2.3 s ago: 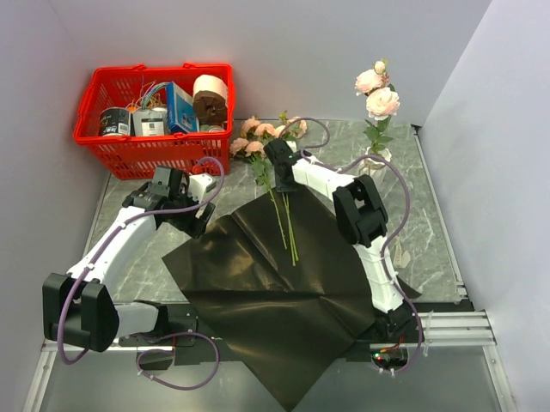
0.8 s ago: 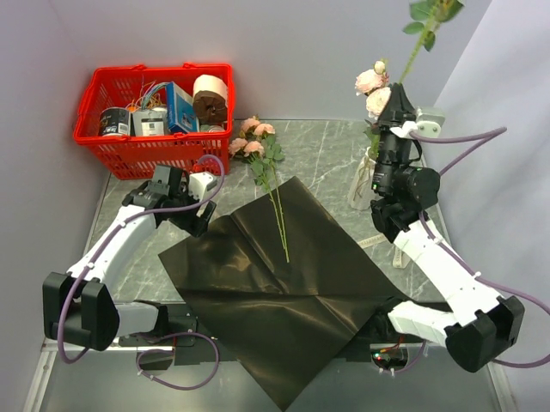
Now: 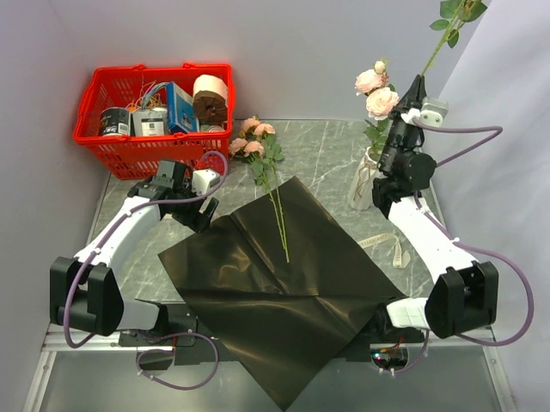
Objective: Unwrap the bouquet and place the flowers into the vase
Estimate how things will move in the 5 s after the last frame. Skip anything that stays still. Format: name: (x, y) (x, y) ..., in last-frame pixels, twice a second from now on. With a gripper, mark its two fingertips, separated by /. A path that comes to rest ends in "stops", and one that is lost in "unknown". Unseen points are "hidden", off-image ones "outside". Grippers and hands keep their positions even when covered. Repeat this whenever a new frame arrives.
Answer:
large peach rose stem: (441, 41) (442, 43) (430, 50) (354, 108) (355, 108) (356, 105) (356, 101) stops
robot's right gripper: (422, 74)/(422, 74) (434, 67)/(434, 67) (407, 92)/(407, 92) (376, 109)/(406, 116) (294, 161)/(321, 156) (263, 201)/(282, 195) (270, 204)/(283, 201) (276, 206)/(286, 204) (277, 203)/(285, 201) (278, 199)/(286, 198) (279, 197)/(286, 196)

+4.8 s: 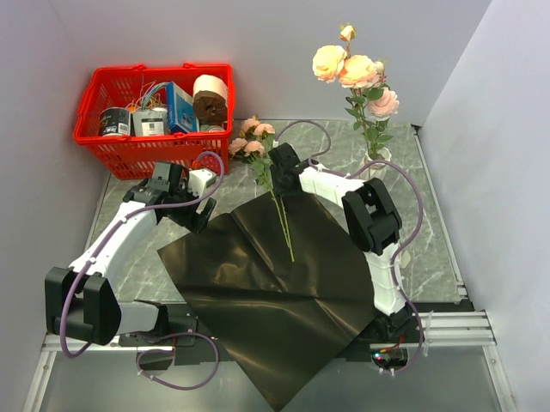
long peach-pink rose stem: (273, 169) (274, 169) (318, 130) (362, 91) (406, 51) (431, 45) (437, 46) (425, 56) (424, 91) stops
robot's right gripper: (278, 194)/(285, 193) (280, 198)/(284, 197) (282, 182)/(282, 182) (275, 155)/(275, 155) (367, 84)/(367, 84) (429, 73)/(429, 73) (421, 78)/(421, 78) (412, 97)/(412, 97) (379, 112)/(400, 116) (307, 140)/(339, 136) (263, 190)/(280, 182)

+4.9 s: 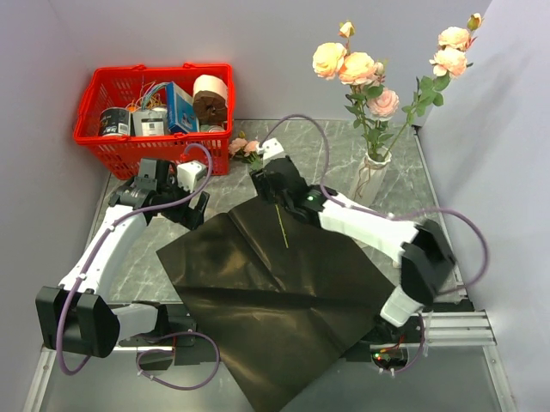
short peach-pink rose stem: (263, 179) (263, 179) (263, 179) (261, 179) (265, 171) (266, 185) (267, 191) (268, 191) (267, 191) (253, 146) (339, 68)
robot's left gripper: (179, 208)/(203, 221) (176, 208)/(200, 221) (175, 208)/(199, 222) (173, 207)/(197, 220) (169, 205)/(194, 219) (168, 205)/(193, 219) (168, 206)/(193, 220) (168, 206)/(192, 220) (165, 208)/(190, 222) (163, 206)/(188, 219) (164, 203)/(189, 216)
robot's right gripper: (262, 188)/(281, 179) (262, 188)/(277, 183) (265, 195)/(274, 191) (267, 193)/(267, 193) (272, 161)/(272, 161) (286, 145)/(287, 145) (266, 209)/(282, 204) (263, 200)/(276, 198) (270, 198)/(270, 198) (258, 164)/(258, 164) (323, 93)/(323, 93)

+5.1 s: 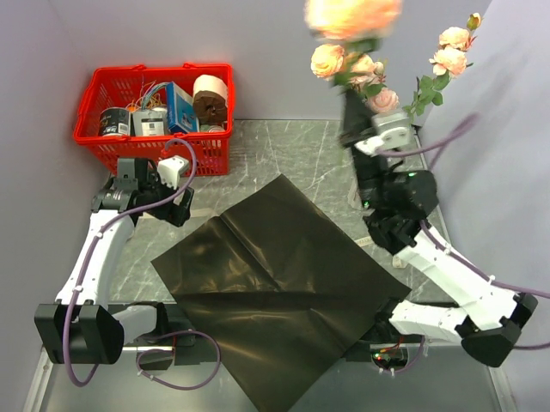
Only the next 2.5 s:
short peach-pink rose stem: (355, 56) (421, 64) (409, 82) (390, 108) (394, 114) (394, 116)
robot's left gripper: (164, 203)/(189, 215) (165, 194)/(190, 207) (168, 189)/(192, 201) (168, 185)/(193, 197) (167, 181)/(193, 194) (172, 181)/(198, 191)
robot's right gripper: (347, 82)/(347, 82) (426, 68)/(426, 68) (412, 75)/(412, 75) (368, 105)/(402, 110) (353, 148)/(388, 150) (345, 197)/(376, 197)

